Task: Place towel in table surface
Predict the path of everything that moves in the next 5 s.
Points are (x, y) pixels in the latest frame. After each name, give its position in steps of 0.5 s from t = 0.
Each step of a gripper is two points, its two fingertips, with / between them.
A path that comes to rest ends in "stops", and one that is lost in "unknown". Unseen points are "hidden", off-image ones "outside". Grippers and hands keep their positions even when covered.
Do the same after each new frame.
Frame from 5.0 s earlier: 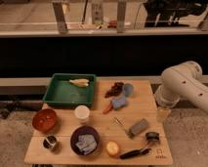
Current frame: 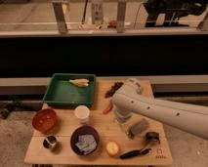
robot's right gripper: (126, 129)/(114, 108) (125, 129)/(113, 109) (120, 129)/(108, 109) (117, 129)/(104, 109) (114, 129)/(101, 110) (112, 128)/(98, 111) (111, 128)/(97, 111) (110, 128)/(96, 111) (104, 129)/(86, 113) (101, 130)/(80, 120) (95, 134)/(81, 130)

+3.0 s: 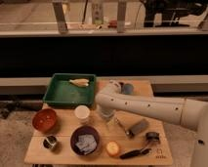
blue-grey towel: (86, 144) (86, 144) (86, 144) (86, 144) (86, 144) (86, 144) (87, 143) (88, 142) (88, 140) (89, 139) (89, 138)
purple bowl: (85, 141) (85, 141) (85, 141) (85, 141) (85, 141) (85, 141) (86, 141) (87, 140) (87, 140) stops
robot's right gripper: (111, 128)/(97, 111) (110, 128)/(96, 111) (104, 129)/(86, 113) (101, 130)/(80, 120) (95, 134)/(81, 130) (95, 137)/(78, 135) (97, 140)/(80, 138) (97, 142)/(81, 140) (93, 138)/(85, 138) (92, 134)/(87, 133) (93, 130)/(89, 129)

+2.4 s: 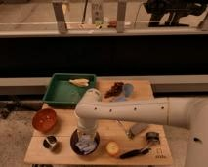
blue-grey towel: (86, 144) (87, 143) (87, 142) (88, 141) (89, 140) (89, 138) (90, 137) (91, 135) (92, 132) stops
purple bowl: (85, 141) (86, 141) (86, 140) (87, 140) (88, 140) (89, 140) (90, 140) (90, 139) (91, 138) (92, 138) (92, 140)
robot's right gripper: (94, 137)/(79, 135) (97, 139)/(80, 138) (97, 141)/(81, 140) (94, 140)/(84, 139) (93, 135)/(87, 134) (93, 130)/(89, 130) (94, 126)/(92, 126) (96, 124)/(92, 123) (97, 121)/(92, 120) (101, 119)/(87, 116) (97, 117)/(90, 116)

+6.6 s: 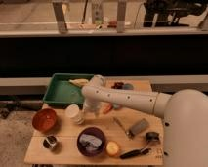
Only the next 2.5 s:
white paper cup: (75, 114) (71, 114) (69, 113) stops
robot's right gripper: (99, 115)/(82, 114) (102, 113)/(80, 112) (100, 114)/(78, 113) (100, 121)/(77, 121) (99, 126)/(78, 129) (97, 132)/(80, 136)

